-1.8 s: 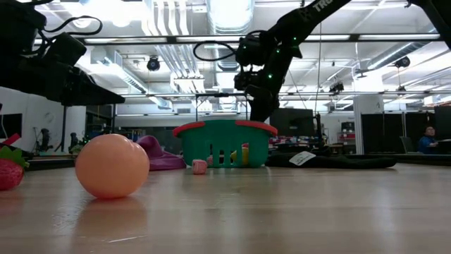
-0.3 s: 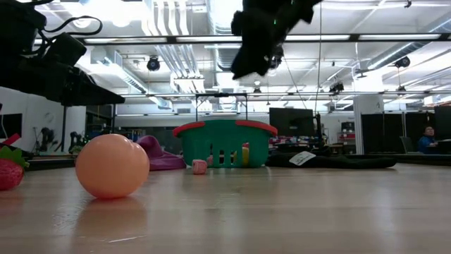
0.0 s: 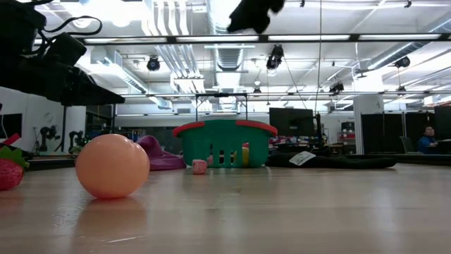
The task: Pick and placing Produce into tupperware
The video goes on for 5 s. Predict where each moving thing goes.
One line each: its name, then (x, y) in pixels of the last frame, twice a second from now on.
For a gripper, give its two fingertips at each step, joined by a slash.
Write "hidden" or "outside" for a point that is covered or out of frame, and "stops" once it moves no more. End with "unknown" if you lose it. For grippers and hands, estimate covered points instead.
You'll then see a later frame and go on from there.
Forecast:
robot's left gripper: (119, 102)/(118, 102) (119, 102)/(118, 102) (119, 101)/(119, 102) (119, 100)/(119, 101) (120, 98)/(120, 98) (122, 92)/(121, 93) (122, 92)/(121, 93) (125, 71)/(124, 70) (136, 16)/(130, 4) (169, 46)/(161, 42) (193, 78)/(187, 78)
robot's right gripper: (231, 25)/(229, 34) (251, 9)/(243, 21) outside/(241, 9) (307, 21)/(303, 26) (333, 49)/(330, 54) (335, 57)/(335, 57) (342, 54)/(342, 54) stops

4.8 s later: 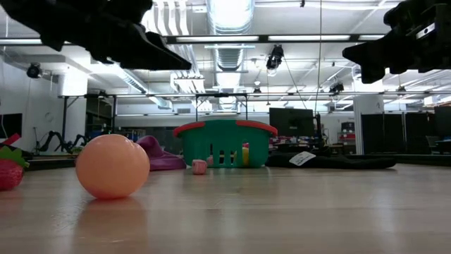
small pink toy food piece: (199, 167) (199, 167) (199, 167) (199, 167) (199, 167) (199, 167) (199, 167) (199, 167) (199, 167) (201, 166) (209, 145)
robot's left gripper: (187, 61)/(180, 60) (195, 104)/(189, 107) (196, 128)/(191, 135) (196, 138)/(193, 144) (198, 145)/(197, 151) (201, 156)/(200, 164) (202, 157)/(202, 165) (202, 158)/(201, 165) (202, 159)/(201, 164) (203, 159)/(202, 161) (209, 138)/(209, 140)
robot's right gripper: (342, 55)/(342, 55) (342, 55)/(342, 55) (342, 58)/(342, 58) (343, 60)/(343, 60) (343, 61)/(343, 61) (343, 62)/(343, 62) (343, 66)/(343, 66) stops

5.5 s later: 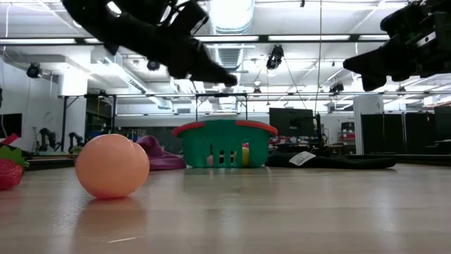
small pink toy food piece: (231, 80) (233, 79) (224, 93) (221, 115) hidden hidden hidden hidden hidden hidden hidden
robot's left gripper: (229, 75)/(229, 75) (228, 75)/(229, 75) (215, 90)/(216, 89) (216, 113)/(218, 112) (214, 122)/(216, 122) (212, 121)/(215, 121) (215, 116)/(222, 116) (225, 36)/(228, 31) (175, 1)/outside (130, 84)/(119, 79) (110, 140)/(97, 141)

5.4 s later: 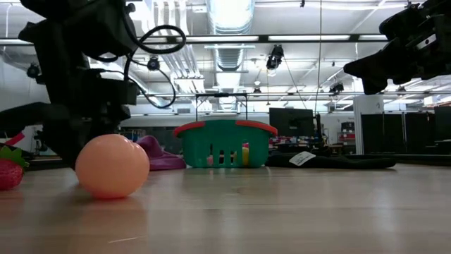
small dark toy fruit: hidden hidden hidden hidden hidden (146, 144) (192, 109) (236, 79) (221, 94) (203, 83) (196, 67)
robot's left gripper: (106, 164)/(94, 170) (115, 161)/(104, 166) (114, 162)/(103, 168) (114, 162)/(103, 168) (112, 164)/(106, 166) (138, 147)/(133, 149) (210, 82)/(208, 83) (236, 73)/(236, 74) (214, 95)/(215, 98) (195, 89)/(196, 93) (184, 58)/(186, 61)

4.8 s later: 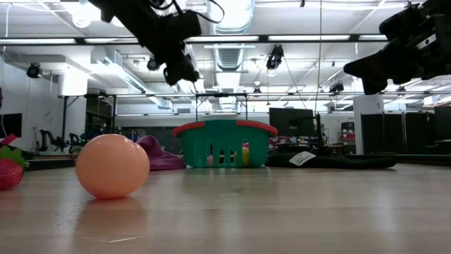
small dark toy fruit: (192, 76) (201, 53) (211, 42) (226, 79) (227, 101) hidden hidden hidden hidden hidden hidden
robot's left gripper: (188, 71)/(190, 75) (185, 45)/(187, 47) (206, 37)/(208, 38) (218, 79)/(219, 81) (218, 100)/(219, 102) (215, 117)/(215, 119) (213, 120)/(214, 122) (213, 119)/(214, 122) (221, 99)/(222, 101) outside outside

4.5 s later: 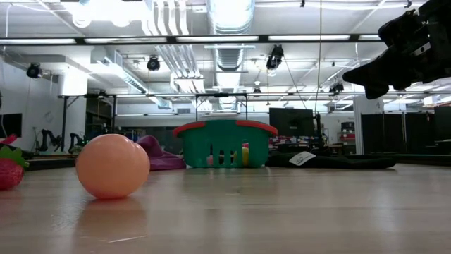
robot's left gripper: outside outside (163, 20)/(156, 16) (180, 47)/(159, 40) (158, 76)/(107, 69) (153, 104)/(91, 101) (154, 127)/(86, 129) (152, 158)/(80, 170) (153, 160)/(80, 173) (155, 160)/(85, 172) (149, 161)/(99, 170)
robot's right gripper: (343, 79)/(343, 79) (343, 79)/(343, 79) (343, 80)/(343, 80) (343, 80)/(343, 80) (344, 83)/(344, 83) (346, 90)/(346, 90) (348, 97)/(348, 97) stops

